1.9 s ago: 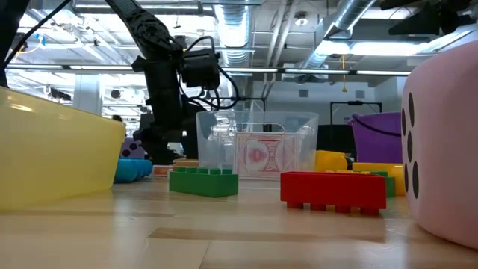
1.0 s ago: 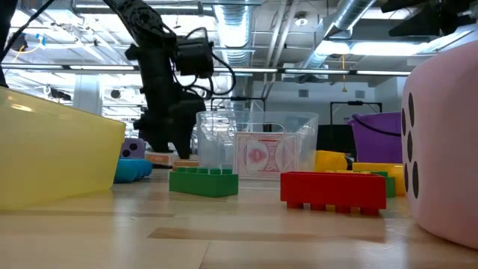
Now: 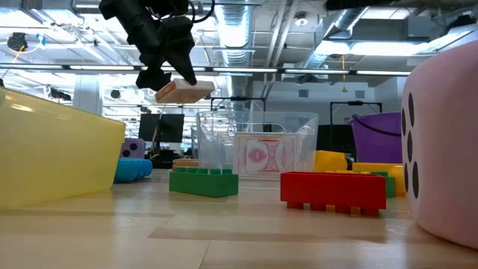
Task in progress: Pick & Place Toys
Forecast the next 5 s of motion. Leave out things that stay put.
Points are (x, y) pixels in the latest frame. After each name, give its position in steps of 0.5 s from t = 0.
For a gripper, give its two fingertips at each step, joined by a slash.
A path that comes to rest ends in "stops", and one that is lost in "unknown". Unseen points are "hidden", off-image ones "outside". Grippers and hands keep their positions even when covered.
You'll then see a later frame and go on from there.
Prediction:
orange and white card box: (185, 91) (190, 78) (195, 65) (200, 49) (205, 37) (206, 35) (208, 36) (214, 41) (241, 59) (251, 66) (255, 68)
robot's left gripper: (181, 102)/(193, 85) (188, 94)/(201, 69) (193, 83)/(203, 51) (199, 70)/(208, 32) (206, 60)/(213, 17) (206, 59)/(213, 17) (206, 59)/(213, 17) (208, 61)/(214, 18) (189, 52)/(188, 16) (195, 53)/(192, 30) (187, 32)/(180, 12)
robot's right gripper: (324, 8)/(326, 10) (254, 21)/(254, 15) (224, 21)/(223, 13) (221, 32)/(216, 21) (220, 32)/(214, 22) (216, 27)/(212, 19) (216, 27)/(214, 22) (219, 31)/(218, 29) (243, 51)/(243, 52) (264, 4)/(263, 10) (260, 34)/(260, 39)

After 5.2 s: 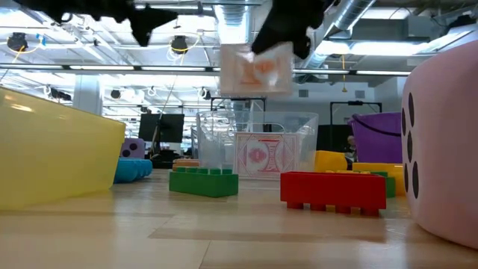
orange and white card box: (256, 69) (255, 96) (260, 109) (262, 128) (264, 143) (269, 148) (271, 153) stops
robot's left gripper: (176, 16)/outside (165, 6)/outside stops
robot's right gripper: (254, 51)/(255, 56) (250, 77)/(252, 82) (258, 94)/(260, 97) (259, 110)/(260, 113) (264, 127)/(265, 129) (268, 133)/(269, 135) (268, 133)/(269, 136) (264, 129)/(265, 132) (264, 101)/(265, 106) (286, 72)/(288, 73) (321, 39)/(323, 40)

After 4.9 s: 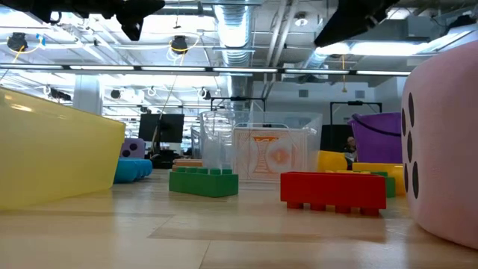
robot's left gripper: (164, 4)/outside (168, 9)/outside (181, 57)/(180, 52) (173, 109)/(169, 113) (149, 132)/(144, 138) (140, 148)/(133, 155) (138, 151)/(132, 156) (129, 161)/(125, 165) (116, 173)/(109, 178) (122, 169)/(115, 173) (120, 170)/(117, 172)
robot's right gripper: (316, 44)/(319, 45) (328, 34)/(330, 37) (336, 8)/(334, 17) (333, 7)/(329, 23) (334, 9)/(330, 26) (335, 9)/(330, 26) (335, 12)/(330, 28) stops

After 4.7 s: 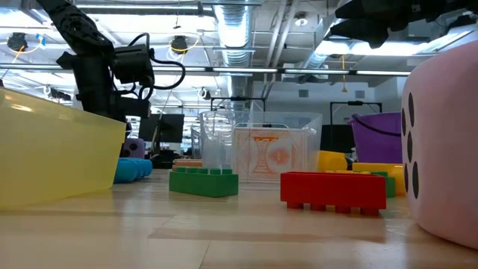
lime green toy brick: hidden hidden (136, 97) (113, 93) (75, 87) (37, 81) hidden hidden hidden hidden hidden
robot's left gripper: (121, 170)/(116, 172) (126, 164)/(123, 166) (143, 119)/(139, 115) (108, 96)/(98, 83) (42, 56)/(18, 29) (38, 101)/(9, 83) (50, 133)/(23, 127) (63, 136)/(42, 132) (66, 136)/(40, 131) (64, 136)/(36, 131) (58, 137)/(29, 131)

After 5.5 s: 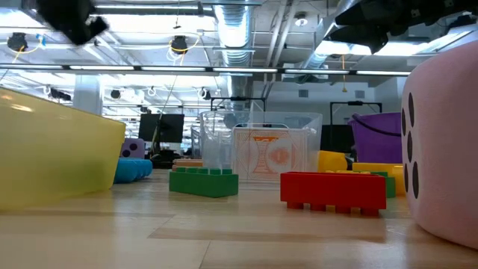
robot's left gripper: (90, 30)/(62, 1) outside outside outside (141, 17)/(156, 37) (150, 79)/(157, 85) (139, 114)/(138, 112) (124, 133)/(128, 132) (126, 138)/(127, 138) (129, 138)/(127, 137) (123, 153)/(114, 155)

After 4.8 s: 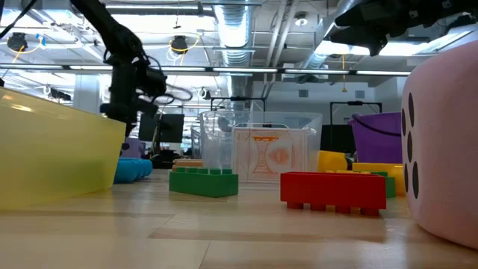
purple foam die: (128, 153) (128, 153) (131, 143) (143, 104) (186, 90) (233, 83) (261, 86) (260, 104) (258, 118) hidden hidden
robot's left gripper: (121, 150)/(113, 150) (124, 153)/(116, 154) (130, 144)/(120, 145) (146, 104)/(139, 104) (194, 52)/(191, 51) (242, 62)/(243, 68) (258, 97)/(260, 102) (259, 118)/(261, 124) (258, 119)/(261, 125) (260, 118)/(264, 124) (262, 117)/(266, 122)
robot's right gripper: (336, 23)/(331, 38) (336, 25)/(331, 40) (336, 25)/(331, 40) (334, 27)/(330, 41) (331, 24)/(328, 38) (329, 13)/(325, 28) (330, 12)/(326, 27) (331, 6)/(325, 23) stops

